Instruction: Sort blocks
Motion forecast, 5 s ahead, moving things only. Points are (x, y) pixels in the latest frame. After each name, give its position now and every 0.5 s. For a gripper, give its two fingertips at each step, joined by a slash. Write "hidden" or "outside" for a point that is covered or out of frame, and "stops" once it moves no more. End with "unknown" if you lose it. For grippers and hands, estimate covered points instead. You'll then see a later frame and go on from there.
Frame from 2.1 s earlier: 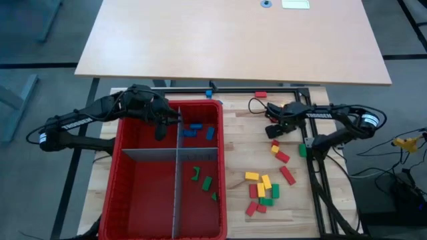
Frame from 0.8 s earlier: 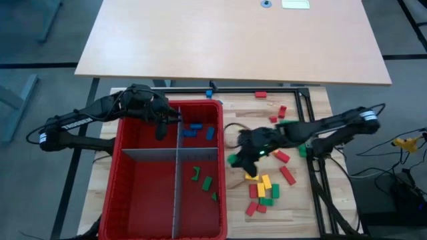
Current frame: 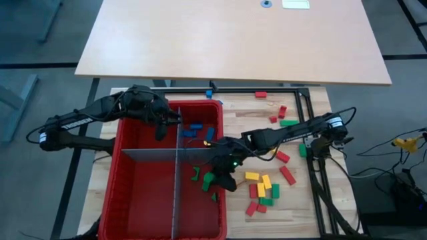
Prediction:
green cube: (209, 177) (187, 222) stops
green rectangular block: hidden hidden (270, 135) (270, 135) (270, 135) (270, 135) (270, 135) (268, 137) hidden (238, 141) (213, 161)
right gripper: (210, 183)/(214, 171) (217, 173)/(216, 157) (259, 141)/(260, 126) (269, 138)/(270, 124) (271, 137)/(273, 125) (269, 139)/(273, 128) (269, 139)/(272, 130) (267, 140)/(271, 133) (260, 137)/(264, 129) (236, 145)/(240, 137) (212, 165)/(216, 157)

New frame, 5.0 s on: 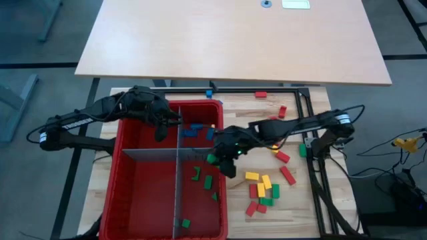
green rectangular block: (213, 161) (210, 176) stops
long green block: hidden hidden hidden hidden (289, 123) (289, 123) (283, 126) (272, 129) (264, 131) (260, 132) (260, 132)
right gripper: (212, 165)/(216, 157) (214, 163)/(213, 151) (234, 149)/(234, 135) (264, 136)/(264, 123) (283, 127)/(282, 114) (290, 123)/(288, 112) (287, 124)/(287, 115) (280, 127)/(284, 120) (268, 128)/(275, 120) (261, 129)/(267, 120) (262, 135)/(266, 122)

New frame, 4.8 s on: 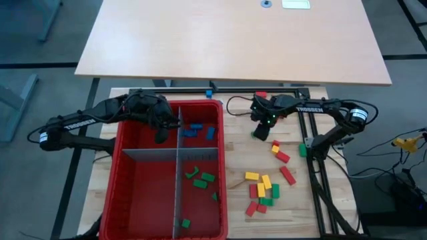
long green block: (260, 132) (260, 133) (260, 134) (258, 136) (255, 136) (247, 135) (231, 149) (215, 170) (199, 198) (193, 213) (193, 215)
right gripper: (262, 133)/(267, 121) (261, 137)/(265, 124) (260, 138)/(263, 127) (258, 141)/(260, 132) (255, 140)/(259, 133) (248, 141)/(252, 134) (233, 157)/(235, 148) (222, 168)/(222, 158) (213, 173)/(210, 160) (227, 163)/(226, 151) (260, 150)/(260, 139)

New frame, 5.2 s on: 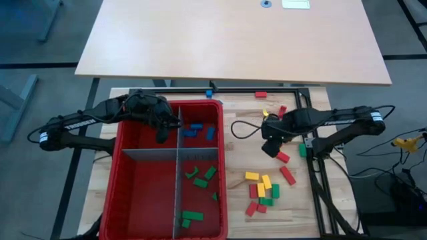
red rectangular block: (282, 157) (282, 157) (282, 157) (282, 157) (282, 157) (282, 157) (282, 157) (281, 157) (277, 158) (272, 159) (272, 159)
right gripper: (274, 147)/(274, 135) (285, 149)/(286, 137) (296, 152)/(298, 139) (298, 150)/(303, 138) (299, 150)/(307, 137) (298, 152)/(308, 138) (295, 153)/(306, 138) (291, 155)/(304, 140) (284, 156)/(298, 142) (283, 153)/(297, 141) (298, 156)/(309, 141)

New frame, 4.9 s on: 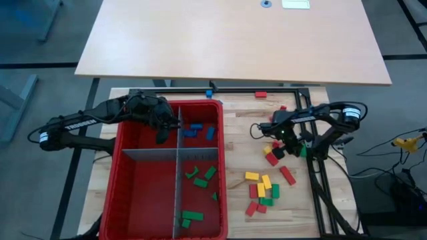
long red block: (288, 175) (288, 175) (288, 175) (288, 175) (288, 175) (288, 175) (288, 175) (288, 175) (288, 175) (287, 174) (287, 165)
right gripper: (298, 156)/(310, 141) (300, 158)/(309, 141) (301, 159)/(308, 141) (292, 152)/(302, 141) (289, 149)/(300, 144) (295, 154)/(302, 149) (294, 163)/(303, 154) (290, 172)/(302, 159) (288, 179)/(300, 162) (287, 177)/(300, 159) (286, 167)/(299, 152)

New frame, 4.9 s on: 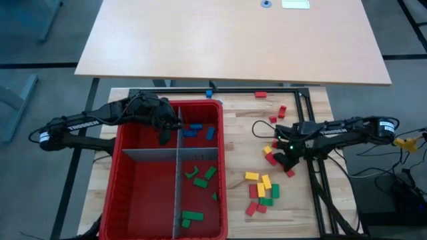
green rectangular block: hidden hidden (299, 137) (300, 135) (300, 133) (298, 134) (291, 135) (279, 138) (272, 140) stops
long red block: (287, 169) (288, 154) stops
right gripper: (286, 171)/(299, 154) (288, 151)/(300, 142) (292, 140)/(302, 131) (297, 137)/(309, 126) (298, 131)/(313, 120) (300, 131)/(315, 119) (295, 132)/(310, 120) (287, 130)/(300, 120) (281, 129)/(295, 120) (281, 132)/(294, 123) (280, 134)/(294, 125)

